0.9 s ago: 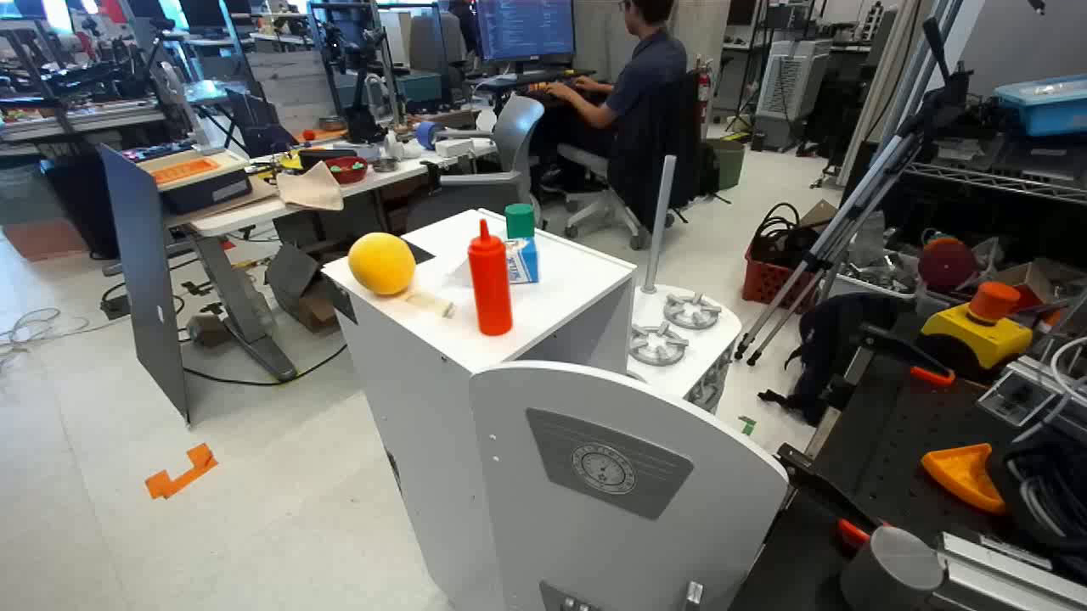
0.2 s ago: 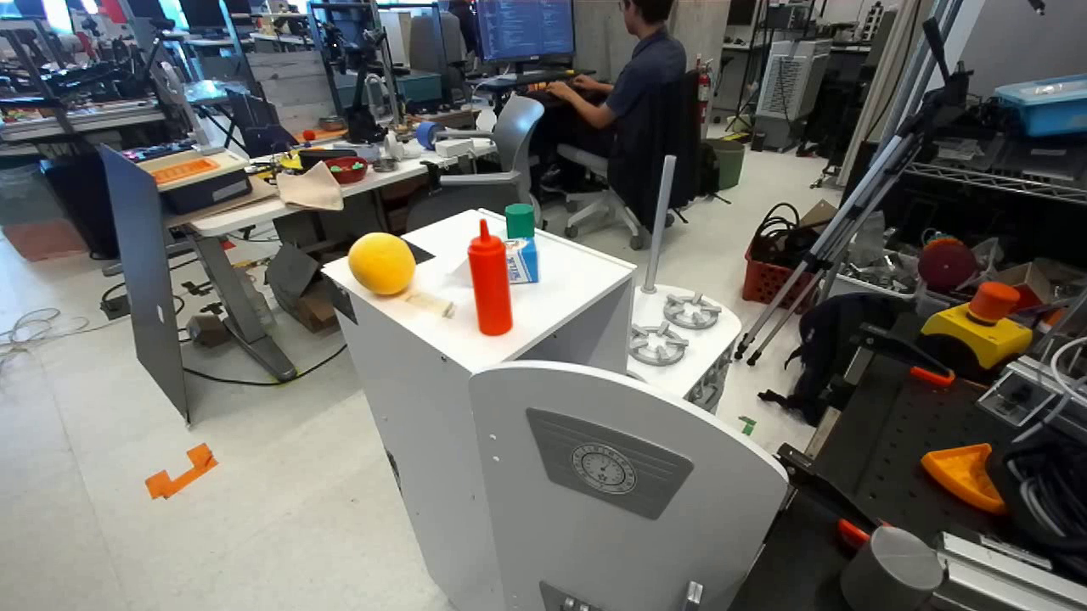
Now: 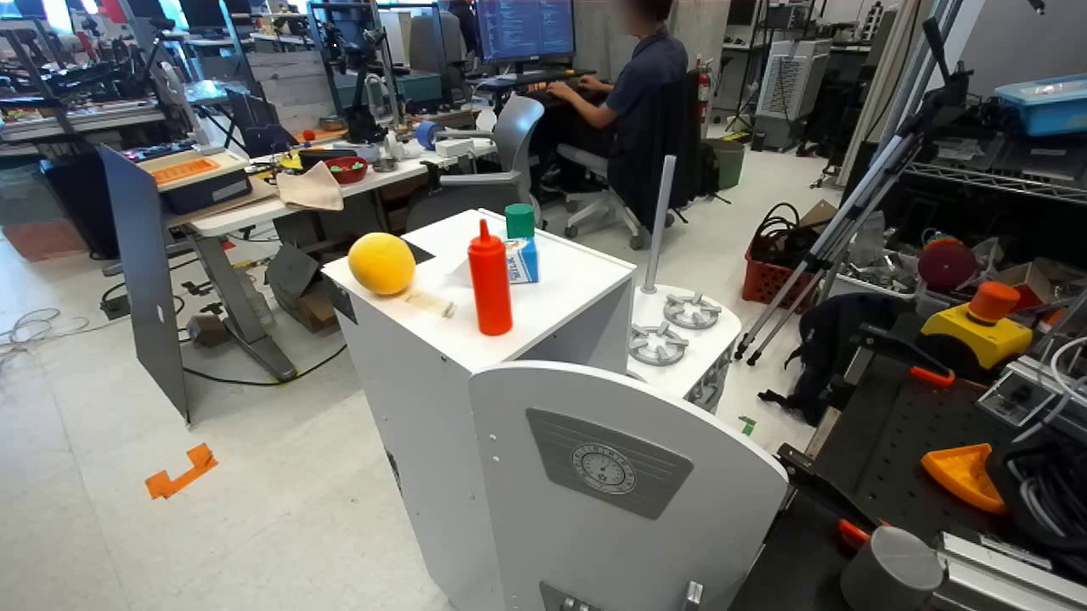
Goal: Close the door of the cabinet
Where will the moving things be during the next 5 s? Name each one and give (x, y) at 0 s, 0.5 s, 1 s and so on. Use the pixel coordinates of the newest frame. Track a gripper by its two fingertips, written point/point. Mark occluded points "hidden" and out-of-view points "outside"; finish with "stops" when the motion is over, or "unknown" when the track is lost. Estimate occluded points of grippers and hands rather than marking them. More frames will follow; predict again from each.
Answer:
grey toy cabinet door: (618, 507) (618, 507) (618, 507) (618, 507) (618, 507) (618, 507) (619, 501) (608, 464) (595, 441) (583, 431) (574, 424)
gripper: outside (1017, 25)/(1018, 49) (938, 131)/(955, 184) (899, 200)/(933, 266) (828, 315)/(827, 386) (696, 402)/(631, 475) (654, 382)/(580, 432) (630, 333)/(554, 367) (630, 325)/(555, 364) (631, 298)/(561, 345) (651, 158)/(579, 191)

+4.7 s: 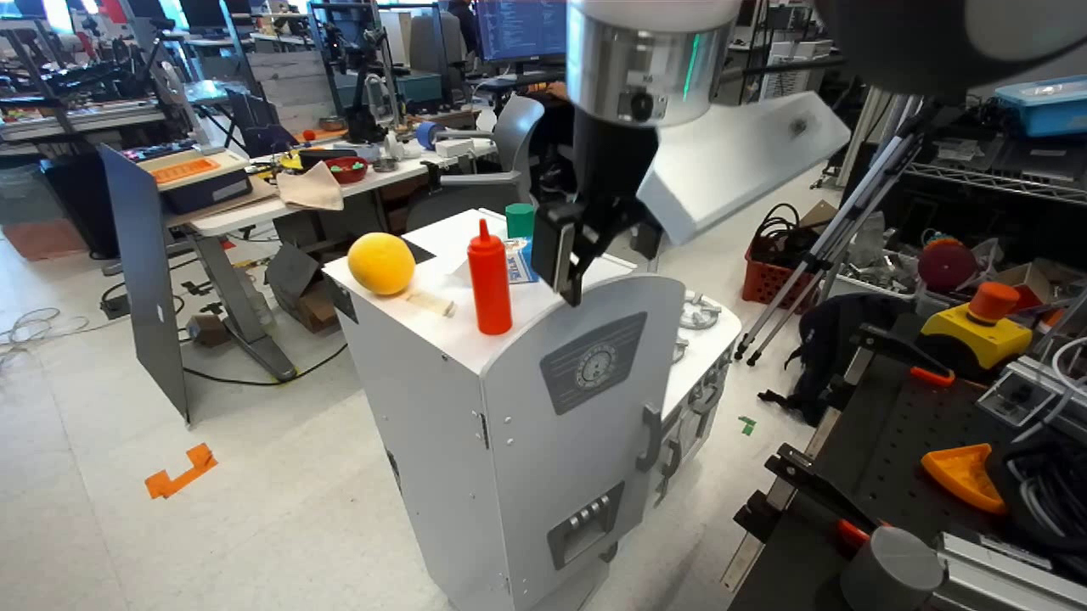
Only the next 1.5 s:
gripper: (640, 255)/(570, 299) (663, 111)/(590, 138) (698, 118)/(623, 147) (699, 118)/(623, 147)

